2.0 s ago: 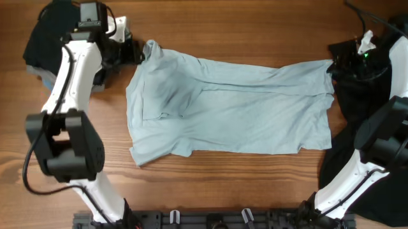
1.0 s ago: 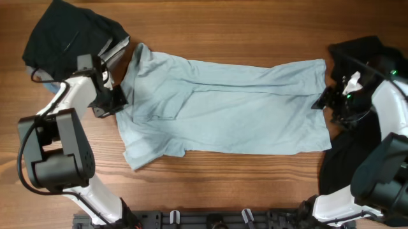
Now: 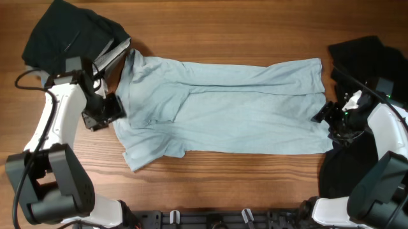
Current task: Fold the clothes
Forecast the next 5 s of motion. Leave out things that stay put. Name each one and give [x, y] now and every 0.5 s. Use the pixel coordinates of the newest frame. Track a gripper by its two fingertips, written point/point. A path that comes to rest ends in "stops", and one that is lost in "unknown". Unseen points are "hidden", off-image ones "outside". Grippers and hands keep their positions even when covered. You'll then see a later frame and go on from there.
light blue t-shirt: [219, 107] [219, 107] [219, 107] [220, 107] [221, 105] [221, 100] [220, 93] [220, 90] stops
robot's left gripper: [110, 124]/[126, 116] [133, 161]/[146, 153] [129, 163]/[144, 155] [141, 159]/[141, 159] [126, 130]/[126, 130] [126, 131]/[126, 131] [133, 107]/[133, 107] [120, 83]/[120, 83] [124, 90]/[128, 89] [125, 92]/[135, 88] [125, 93]/[135, 89]
robot's right gripper: [312, 120]/[328, 135] [312, 118]/[330, 135] [312, 118]/[330, 135] [312, 117]/[330, 135] [304, 133]/[321, 152] [321, 130]/[321, 131] [324, 110]/[324, 111] [329, 97]/[330, 98] [304, 109]/[317, 122] [301, 112]/[309, 119] [309, 119]/[309, 119]

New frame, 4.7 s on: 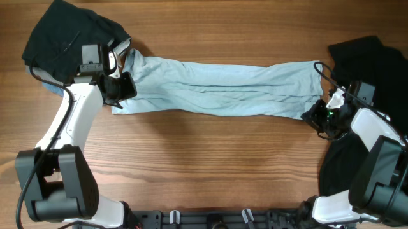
light blue t-shirt: [219, 87] [220, 87] [221, 86] [222, 86] [222, 86] [222, 86] [213, 88] [208, 89] [208, 91] [220, 93] [217, 93]
robot's left gripper: [125, 92]/[135, 88] [125, 93]/[135, 90] [123, 95]/[138, 89] [127, 96]/[145, 91] [132, 98]/[143, 94] [149, 94]/[153, 93] [137, 105]/[144, 103] [122, 109]/[132, 104] [126, 109]/[136, 104] [115, 88]/[127, 83] [115, 89]/[127, 84]
robot's right gripper: [302, 117]/[304, 118] [316, 110]/[316, 111] [320, 85]/[331, 97] [312, 98]/[320, 107] [318, 89]/[332, 103] [319, 95]/[336, 113] [317, 94]/[337, 108] [298, 86]/[316, 94] [297, 94]/[298, 94] [337, 93]/[337, 93] [278, 86]/[279, 86]

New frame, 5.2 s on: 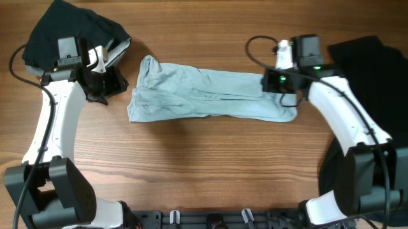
light blue t-shirt: [210, 93] [199, 93] [199, 93] [199, 93] [198, 94] stops
robot's right gripper: [262, 81]/[262, 81] [219, 81]/[237, 83] [239, 98]/[243, 98] [213, 117]/[221, 109] [217, 120]/[221, 114] [223, 108]/[236, 100] [216, 109]/[230, 97] [215, 94]/[223, 95] [205, 79]/[219, 81] [216, 123]/[230, 114] [218, 130]/[227, 122]

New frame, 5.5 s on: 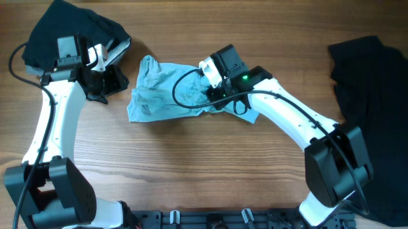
light blue t-shirt: [193, 93] [194, 93] [195, 93] [201, 95] [202, 95] [202, 95] [202, 95] [202, 95] [202, 95] [204, 98] [218, 102]
robot's left gripper: [114, 87]/[127, 81] [114, 87]/[128, 81] [127, 88]/[143, 83] [126, 89]/[144, 84] [126, 91]/[145, 86] [126, 91]/[145, 86] [126, 91]/[145, 86] [123, 92]/[149, 85] [143, 95]/[165, 90] [167, 89]/[168, 89] [200, 67]/[200, 67]
robot's right gripper: [213, 93]/[213, 93] [213, 95]/[228, 85] [249, 107]/[271, 111] [264, 120]/[274, 123] [224, 108]/[242, 103] [222, 112]/[222, 111] [219, 97]/[222, 96] [212, 99]/[228, 93] [227, 80]/[249, 73] [228, 81]/[250, 75] [280, 67]/[302, 74]

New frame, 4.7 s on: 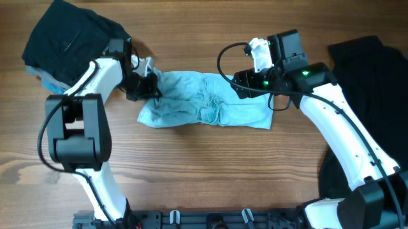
light blue t-shirt: [206, 100] [226, 103] [233, 103] [237, 102] [244, 102] [244, 103] [239, 97] [213, 66] [173, 40] [96, 34] [96, 34]
robot's left gripper: [161, 94]/[161, 94] [234, 92]/[241, 94] [194, 70]/[213, 70] [158, 68]/[159, 67] [162, 68]/[169, 67] [174, 83]/[196, 81] [222, 103]/[242, 100] [234, 104]/[235, 104] outside [37, 61]/[52, 36] [72, 48]/[108, 45]
robot's right gripper: [233, 83]/[255, 77] [305, 65]/[324, 76] [262, 76]/[279, 76] [241, 106]/[241, 106] [270, 91]/[293, 94] [255, 108]/[255, 108] [254, 108]/[254, 108] [256, 105]/[256, 105] [277, 82]/[278, 82] [277, 81]/[278, 81] [272, 64]/[276, 63]

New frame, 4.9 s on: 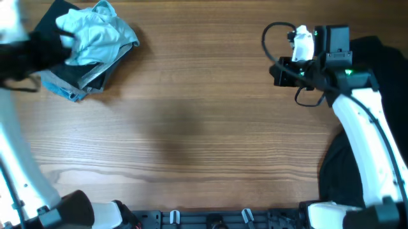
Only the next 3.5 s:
robot's left gripper: [44, 51]/[76, 39] [39, 83]/[95, 85] [32, 92]/[91, 94] [32, 92]/[91, 94] [32, 92]/[91, 94] [77, 97]/[119, 97] [105, 122]/[138, 122] [104, 121]/[137, 122]
robot's right gripper: [271, 69]/[271, 69] [285, 97]/[324, 80] [285, 84]/[329, 61] [261, 133]/[293, 114] stops

